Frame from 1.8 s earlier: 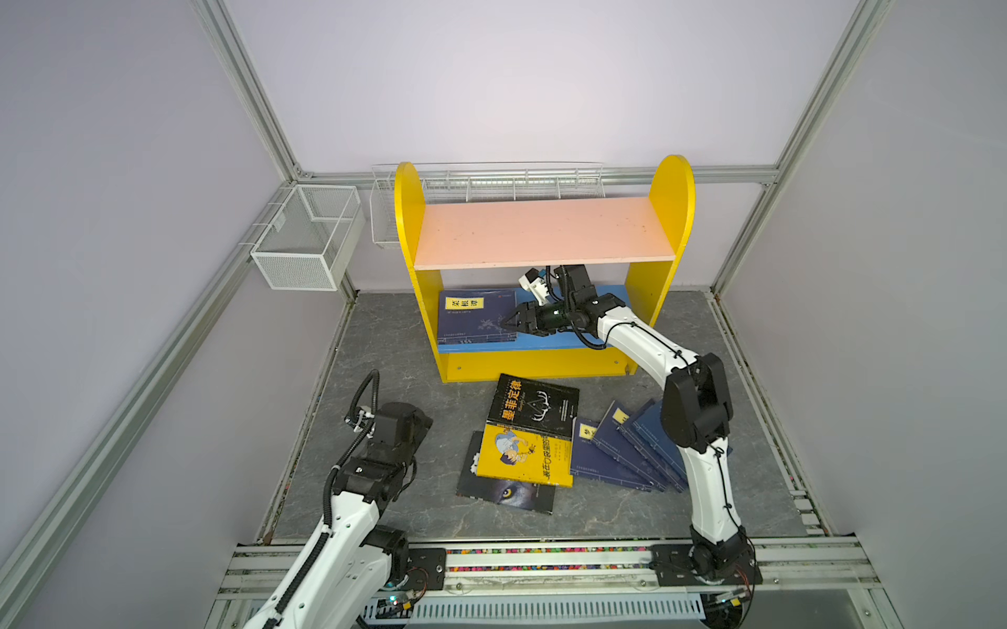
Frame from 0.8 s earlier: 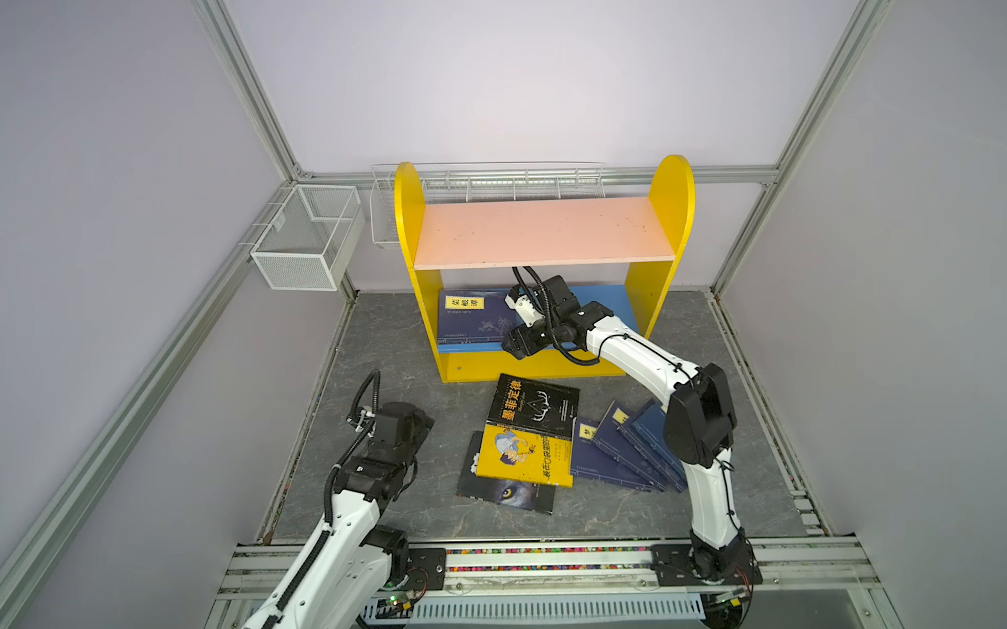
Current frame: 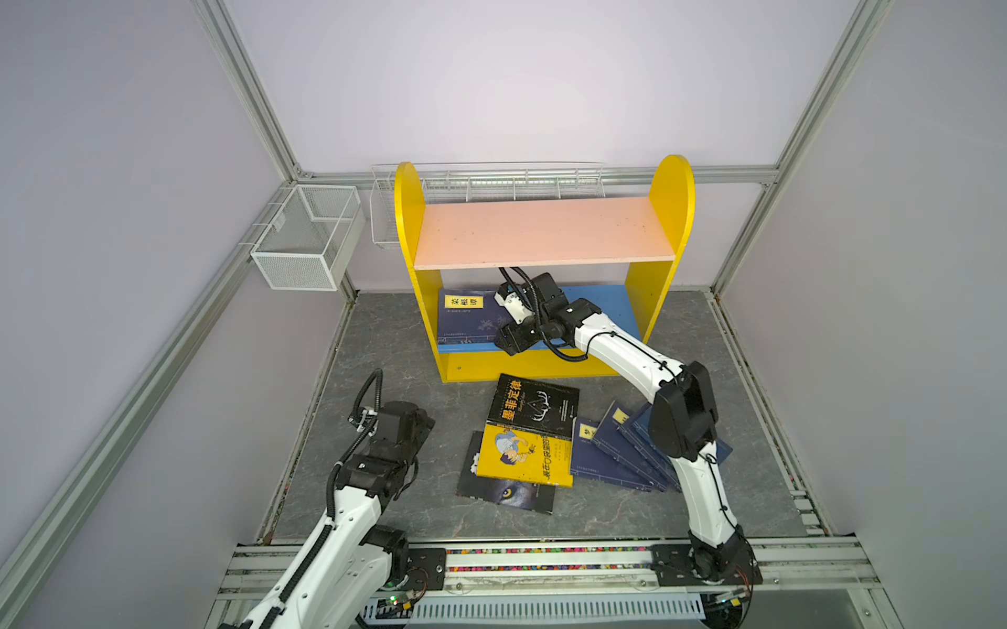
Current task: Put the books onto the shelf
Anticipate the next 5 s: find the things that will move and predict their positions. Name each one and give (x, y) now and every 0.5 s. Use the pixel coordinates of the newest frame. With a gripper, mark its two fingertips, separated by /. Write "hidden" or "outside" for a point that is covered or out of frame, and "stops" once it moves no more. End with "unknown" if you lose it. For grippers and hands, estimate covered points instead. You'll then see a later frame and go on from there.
blue book with short yellow label: (680, 442) (680, 442) (680, 442) (679, 442) (677, 442) (672, 440) (659, 435) (650, 433) (640, 431) (642, 432) (636, 426)
robot's left gripper: (403, 442)/(421, 414) (403, 443)/(421, 414) (403, 435)/(424, 407) (450, 402)/(481, 391) (538, 391)/(569, 406) (592, 385)/(618, 406) (624, 407)/(645, 429) (611, 409)/(628, 427) (600, 415)/(614, 430) (602, 417)/(615, 432) (600, 416)/(609, 425)
robot's right gripper: (496, 343)/(516, 331) (494, 343)/(515, 331) (505, 350)/(533, 335) (568, 368)/(602, 364) (659, 422)/(698, 441) (694, 448)/(725, 481) (677, 430)/(706, 453) (645, 425)/(676, 437) (652, 416)/(688, 429) (648, 434)/(677, 453) (647, 413)/(670, 431)

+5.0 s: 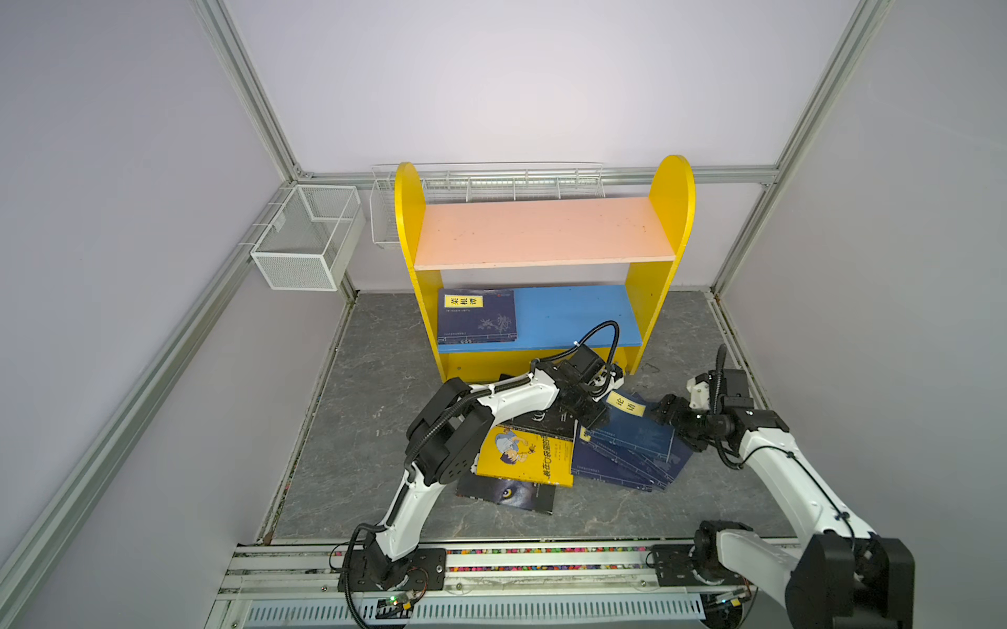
blue book with short yellow label: (636, 426) (630, 416) (620, 399) (594, 373) (572, 354) (568, 344) (563, 334) (551, 335) (547, 331) (537, 324) (529, 320)
robot's left gripper: (600, 416)/(609, 425) (597, 415)/(606, 424) (580, 393)/(599, 403) (532, 372)/(543, 367) (532, 365)/(538, 363) (529, 370)/(538, 372) (513, 374)/(527, 374) (521, 364)/(532, 365) (522, 353)/(524, 353) (515, 347)/(517, 348) (494, 347)/(508, 344)
robot's right gripper: (647, 413)/(670, 431) (654, 406)/(664, 413) (654, 395)/(656, 396) (636, 355)/(638, 355) (599, 342)/(600, 343) (594, 331)/(595, 332) (596, 323)/(597, 324) (584, 323)/(585, 324) (580, 325)/(594, 330) (569, 331)/(576, 334) (565, 329)/(566, 330)

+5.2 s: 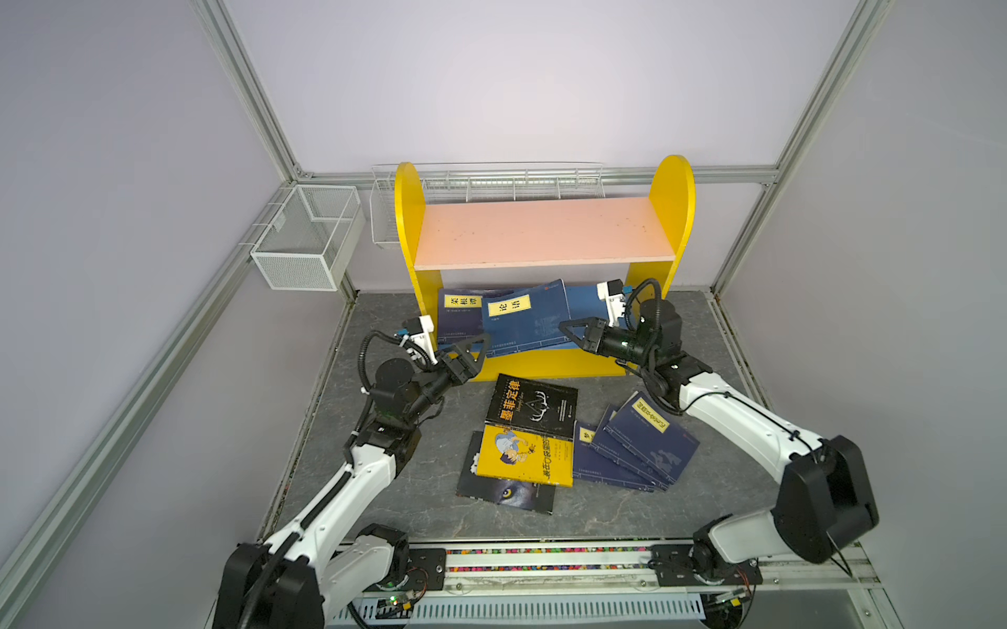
blue book with short yellow label: (527, 319) (494, 309) (479, 308) stops
robot's left gripper: (470, 343)/(488, 337) (386, 402)/(413, 374) (377, 419)/(406, 390) (378, 420)/(407, 391) (383, 419)/(411, 391) stops
robot's right gripper: (559, 325)/(561, 326) (522, 312)/(523, 313) (503, 312)/(505, 313) (495, 312)/(499, 313) (498, 315)/(500, 316) (498, 316)/(500, 317) (496, 314)/(500, 316) (490, 322)/(512, 324) (496, 331)/(524, 323) (499, 349)/(524, 334) (495, 349)/(518, 334)

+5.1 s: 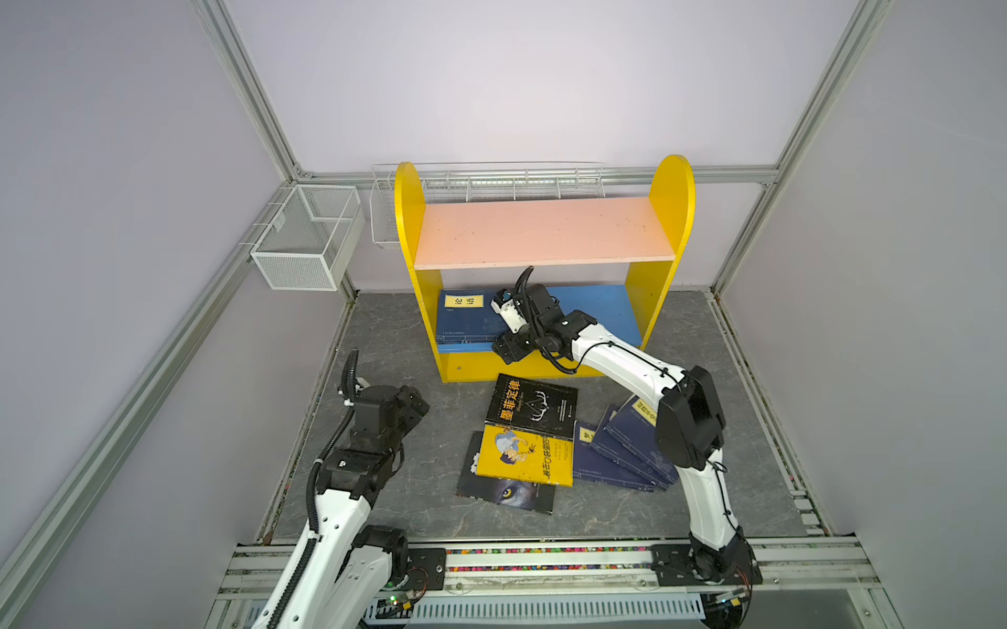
robot's left gripper: (387, 419)/(415, 391) (388, 418)/(415, 391) (390, 418)/(417, 391) (390, 418)/(418, 392) (391, 418)/(418, 392) (391, 418)/(418, 392) (391, 419)/(418, 392) (390, 418)/(418, 392) (424, 406)/(457, 389) (541, 383)/(575, 397) (612, 400)/(636, 424)
robot's right gripper: (494, 348)/(517, 333) (496, 346)/(516, 333) (500, 343)/(516, 332) (498, 344)/(515, 332) (493, 343)/(515, 332) (493, 341)/(514, 332) (492, 339)/(513, 332) (488, 340)/(515, 330) (535, 344)/(568, 339) (656, 436)/(695, 454) (668, 457)/(701, 485)

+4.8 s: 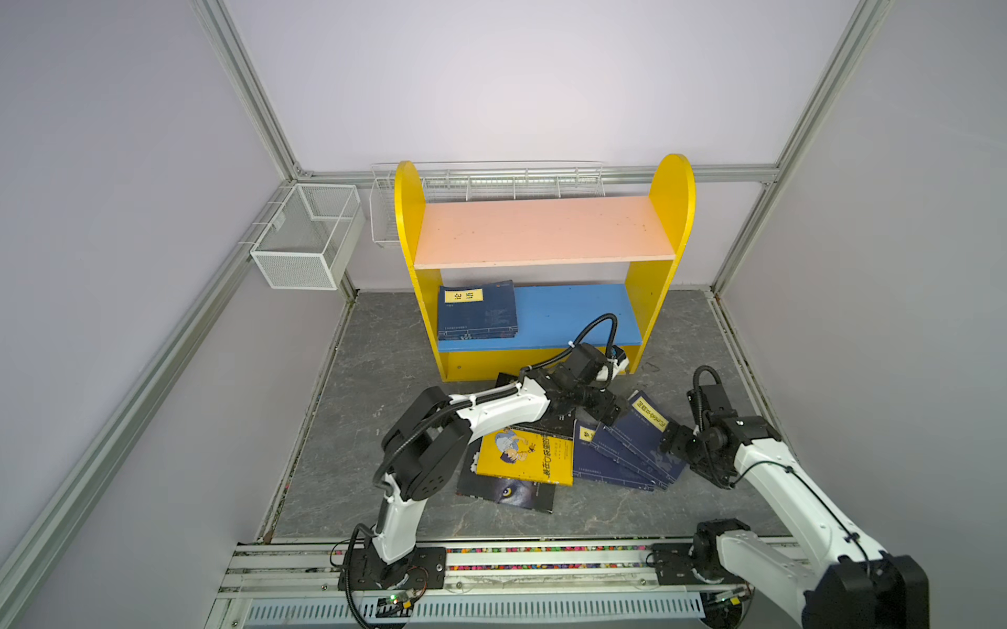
robot's left gripper: (603, 389)/(630, 412) (614, 410)/(631, 428) stops
robot's right gripper: (664, 449)/(705, 473) (660, 448)/(686, 475) (656, 432)/(677, 456) (662, 418)/(683, 438) (668, 411)/(691, 432) (667, 432)/(689, 457) (670, 414)/(689, 436) (665, 391)/(680, 407) (670, 426)/(692, 450) (668, 432)/(685, 455) (670, 421)/(685, 443)

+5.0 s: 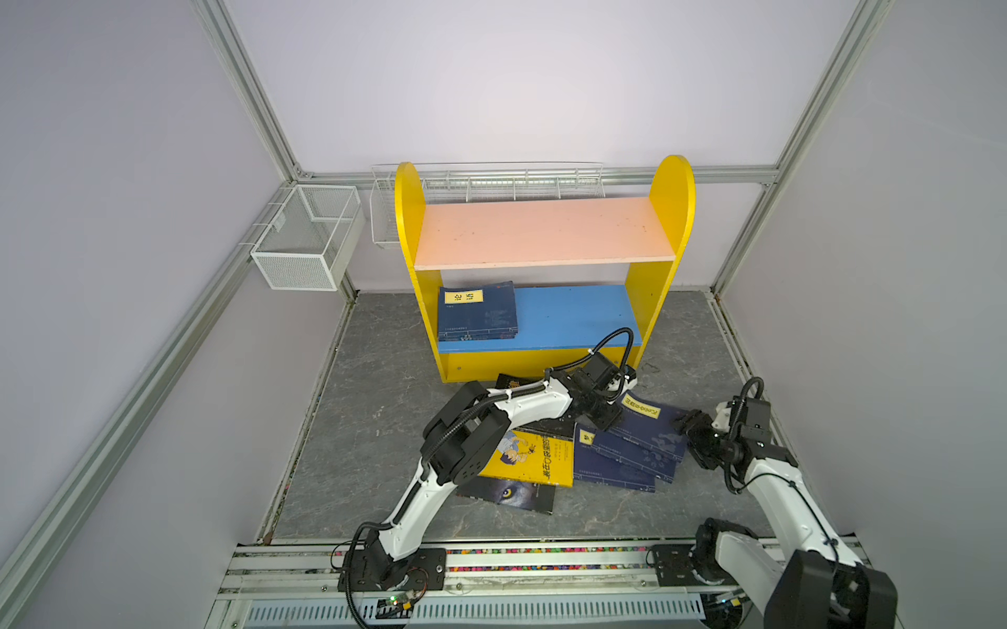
navy book with long yellow label: (648, 426) (648, 428) (648, 423) (647, 417) (639, 403) (604, 377) (570, 359) (559, 343) (551, 334) (543, 338) (537, 335)
robot's left gripper: (613, 413)/(624, 424) (614, 413)/(625, 424) (613, 413)/(625, 425) (611, 411)/(623, 423) (583, 376)/(609, 390) (526, 382)/(549, 385) (528, 385)/(546, 392) (503, 379)/(524, 382) (517, 373)/(531, 373) (523, 360)/(524, 361) (520, 357)/(521, 357)
robot's right gripper: (670, 421)/(685, 443) (671, 428)/(686, 451) (673, 413)/(685, 432) (679, 413)/(681, 418) (673, 400)/(674, 402) (639, 367)/(640, 368) (595, 347)/(596, 348) (590, 329)/(591, 330) (585, 321)/(586, 322) (577, 328)/(580, 332) (570, 343)/(573, 348)

